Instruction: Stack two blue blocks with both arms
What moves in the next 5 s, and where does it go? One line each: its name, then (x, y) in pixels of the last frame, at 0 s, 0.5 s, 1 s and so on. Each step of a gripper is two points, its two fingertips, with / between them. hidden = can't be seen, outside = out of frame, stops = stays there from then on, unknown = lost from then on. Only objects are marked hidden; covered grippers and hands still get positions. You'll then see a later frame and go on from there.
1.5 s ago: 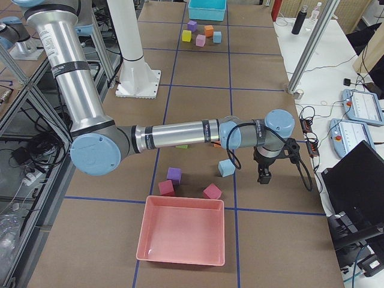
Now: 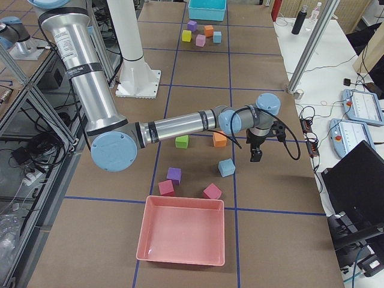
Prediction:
light blue block: (226, 168) (226, 168) (226, 168) (226, 168) (226, 168) (226, 168) (226, 168) (226, 168) (229, 161) (236, 146) (236, 113)
robot's left gripper: outside outside outside outside outside outside outside outside outside outside (229, 9)/(230, 14)
robot's right gripper: (249, 144)/(253, 160) (240, 144)/(244, 162) (233, 153)/(238, 170) (233, 153)/(239, 169) (229, 155)/(236, 170) (226, 156)/(234, 170) (224, 160)/(231, 174) (225, 160)/(232, 173) (226, 162)/(230, 170) (238, 140)/(241, 148) (239, 102)/(241, 109)

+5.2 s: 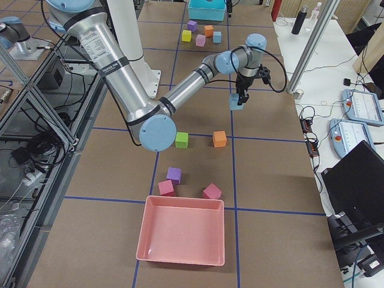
light blue block: (236, 102) (225, 92) (216, 85) (207, 86) (205, 85) (206, 83) (207, 81) stops
robot's left gripper: (229, 14)/(231, 19) (228, 25)/(230, 31) (224, 27)/(225, 32) (221, 30)/(223, 36) (220, 33)/(221, 38) (220, 33)/(221, 39) (220, 33)/(221, 39) (220, 33)/(221, 39) (218, 34)/(219, 40) (219, 37)/(220, 41) (224, 37)/(226, 41)
robot's right gripper: (236, 94)/(238, 101) (226, 83)/(226, 89) (217, 81)/(217, 86) (208, 83)/(207, 88) (207, 81)/(207, 87) (208, 79)/(207, 84) (209, 77)/(209, 83) (210, 73)/(209, 82) (212, 70)/(211, 80) (223, 75)/(223, 85) (244, 95)/(245, 108)

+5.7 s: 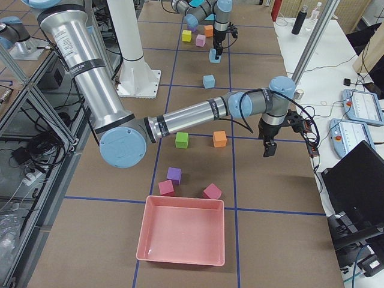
light blue block: (215, 56) (214, 62) (213, 68) (212, 73) stops
robot's left gripper: (216, 53)/(218, 58) (215, 63)/(217, 68) (214, 70)/(215, 75) (213, 70)/(214, 76) (213, 70)/(214, 76) (213, 63)/(215, 71) (228, 38)/(228, 45) (238, 9)/(237, 15) outside outside outside
robot's right gripper: (260, 137)/(265, 154) (261, 148)/(267, 165) (262, 148)/(267, 166) (262, 148)/(267, 165) (262, 147)/(267, 165) (262, 147)/(267, 164) (260, 150)/(265, 167) (258, 154)/(262, 172) (261, 152)/(265, 170) (263, 150)/(266, 168) (260, 155)/(264, 174)

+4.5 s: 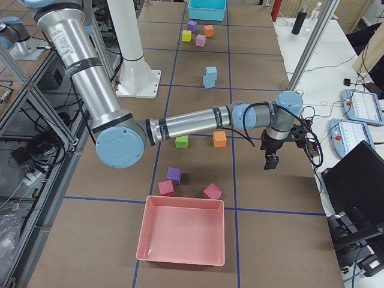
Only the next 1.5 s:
robot's right gripper: (262, 150)/(266, 169) (260, 155)/(264, 173) (256, 159)/(260, 177) (243, 163)/(246, 182)

